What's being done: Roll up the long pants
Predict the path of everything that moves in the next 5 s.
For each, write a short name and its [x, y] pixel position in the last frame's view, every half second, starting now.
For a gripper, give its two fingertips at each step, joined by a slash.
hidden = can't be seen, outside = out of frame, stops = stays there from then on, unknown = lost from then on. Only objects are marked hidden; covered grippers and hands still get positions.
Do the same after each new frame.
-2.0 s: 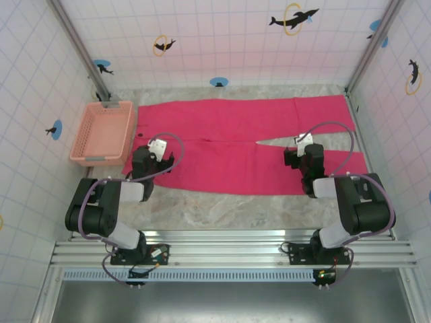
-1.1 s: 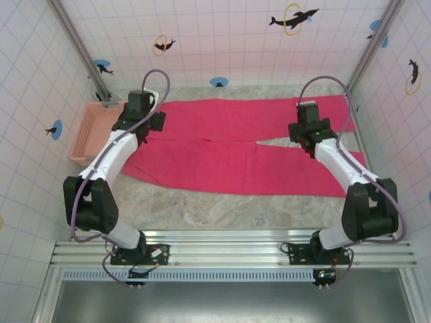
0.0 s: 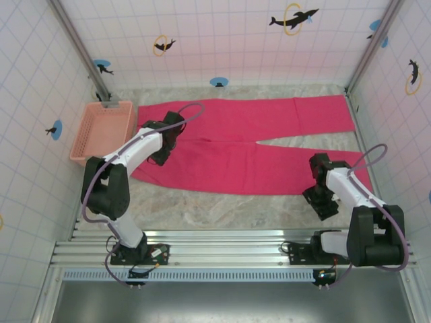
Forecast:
robot's left gripper: [136, 141]/[153, 157] [137, 142]/[154, 158] [148, 149]/[162, 168] [158, 164]/[166, 183] [163, 180]/[168, 195] [166, 182]/[168, 187] [170, 164]/[181, 177] [177, 172]/[181, 185] [172, 165]/[179, 178] [161, 165]/[170, 178] [150, 165]/[161, 177]
robot's right gripper: [311, 203]/[322, 219] [315, 194]/[324, 211] [317, 184]/[324, 198] [317, 182]/[320, 189] [318, 182]/[320, 187] [318, 179]/[321, 185] [317, 163]/[321, 169] [293, 142]/[303, 142] [270, 186]/[275, 177] [275, 193]/[279, 183] [273, 193]/[276, 185]

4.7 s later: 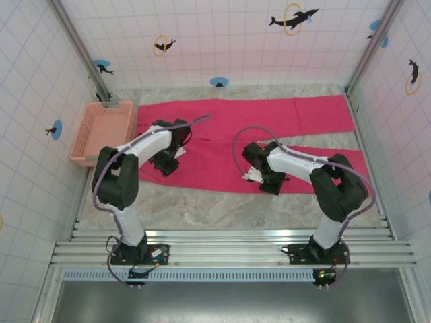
pink long pants: [244, 146] [244, 146] [244, 146] [243, 144] [242, 142] [244, 139] [246, 133] [247, 128] stops
robot's left gripper: [152, 163]/[164, 175] [147, 166]/[159, 177] [150, 167]/[162, 178] [161, 175]/[171, 189] [164, 178]/[174, 189] [172, 182]/[172, 182] [167, 152]/[167, 153] [162, 117]/[163, 117] [170, 94]/[170, 94] [160, 94]/[174, 108] [153, 102]/[169, 114]
robot's right gripper: [274, 193]/[277, 183] [272, 194]/[274, 189] [270, 181]/[270, 181] [271, 171]/[272, 171] [271, 167]/[271, 167] [271, 164]/[271, 164] [275, 160]/[275, 160] [271, 123]/[271, 123] [269, 105]/[269, 105] [263, 106]/[264, 105] [279, 104]/[293, 94]

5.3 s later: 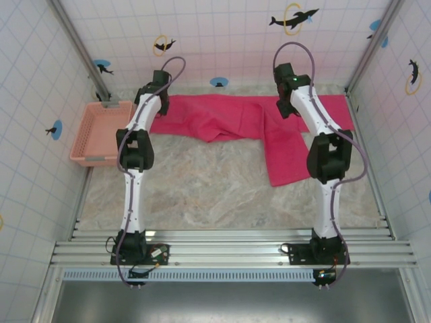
pink long pants: [248, 125] [248, 125] [248, 135] [249, 147] [249, 148] [249, 148] [249, 148] [247, 144] [244, 140] [244, 138] [248, 135]
robot's left gripper: [140, 101]/[159, 109] [149, 108]/[168, 114] [142, 118]/[162, 123] [133, 140]/[153, 149] [129, 132]/[150, 142] [130, 129]/[150, 139] [130, 129]/[151, 139] [131, 129]/[151, 139] [132, 128]/[152, 137] [130, 132]/[150, 142] [127, 134]/[148, 143]
robot's right gripper: [289, 113]/[304, 106] [279, 122]/[294, 120] [280, 130]/[293, 127] [283, 154]/[297, 150] [296, 156]/[313, 150] [272, 201]/[285, 193] [276, 208]/[284, 203] [296, 189]/[296, 189] [339, 143]/[339, 143] [346, 113]/[346, 113] [353, 109]/[353, 109]

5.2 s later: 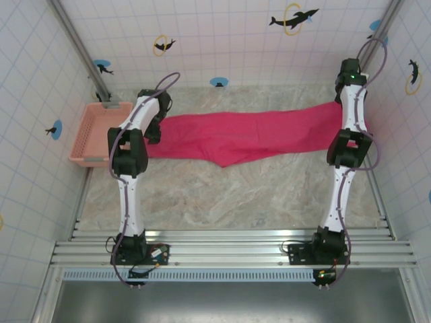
robot's left gripper: [127, 135]/[147, 143] [123, 137]/[143, 146] [119, 139]/[139, 147] [120, 138]/[140, 146] [122, 138]/[142, 146] [121, 134]/[141, 142] [150, 117]/[171, 124] [172, 125]/[192, 132] [171, 131]/[190, 139] [169, 133]/[189, 141] [144, 145]/[165, 149]
robot's right gripper: [355, 103]/[356, 103] [341, 107]/[349, 110] [315, 111]/[326, 114] [298, 118]/[306, 119] [299, 118]/[305, 119] [293, 105]/[300, 109] [335, 87]/[340, 96] [346, 125]/[349, 137] [357, 132]/[360, 143] [353, 134]/[357, 145] [347, 129]/[351, 139]

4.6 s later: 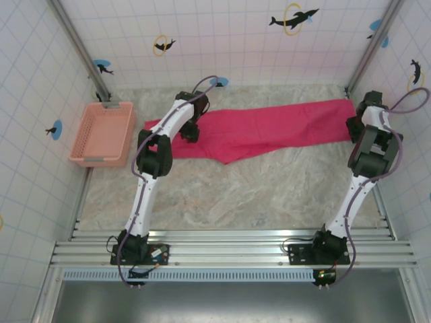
pink long pants: [253, 131] [248, 131] [244, 131] [241, 130] [246, 129] [250, 130] [259, 130] [266, 124] [240, 133] [237, 136] [237, 138]
robot's left gripper: [168, 134]/[187, 142] [142, 145]/[163, 149] [144, 140]/[165, 144] [162, 133]/[183, 138] [194, 132]/[215, 131] [222, 139]/[242, 135] [243, 138]/[261, 130] [241, 135]/[256, 122] [161, 136]/[176, 121] [168, 145]/[183, 131] [164, 148]/[180, 134]
robot's right gripper: [351, 131]/[354, 141] [347, 129]/[350, 139] [342, 126]/[344, 131] [335, 117]/[335, 118] [355, 88]/[355, 89] [351, 82]/[351, 83] [321, 77]/[322, 78] [300, 65]/[301, 65] [229, 88]/[230, 88] [196, 138]/[197, 138] [196, 148]/[197, 148]

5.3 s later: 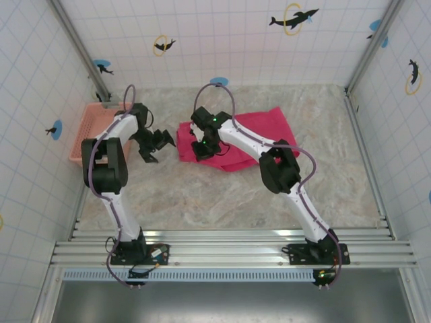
pink long pants: [237, 139] [238, 140] [238, 140] [238, 140] [238, 140] [238, 140] [238, 140] [237, 139] [235, 137] [231, 133] [229, 131]
robot's left gripper: [159, 160]/[175, 146] [163, 155]/[177, 139] [179, 148]/[190, 134] [182, 141]/[188, 134] [181, 144]/[187, 139] [181, 144]/[184, 141] [181, 141]/[182, 141] [181, 132]/[182, 132] [184, 122]/[185, 121] [188, 93]/[188, 93] [189, 104]/[190, 104]
robot's right gripper: [198, 160]/[199, 159] [199, 164]/[200, 164] [199, 164]/[200, 163] [200, 162]/[201, 162] [202, 161]/[203, 161] [201, 162]/[204, 162] [204, 162]/[210, 161] [209, 158]/[218, 157] [268, 132]/[279, 133] [278, 141]/[288, 142] [276, 145]/[287, 146]

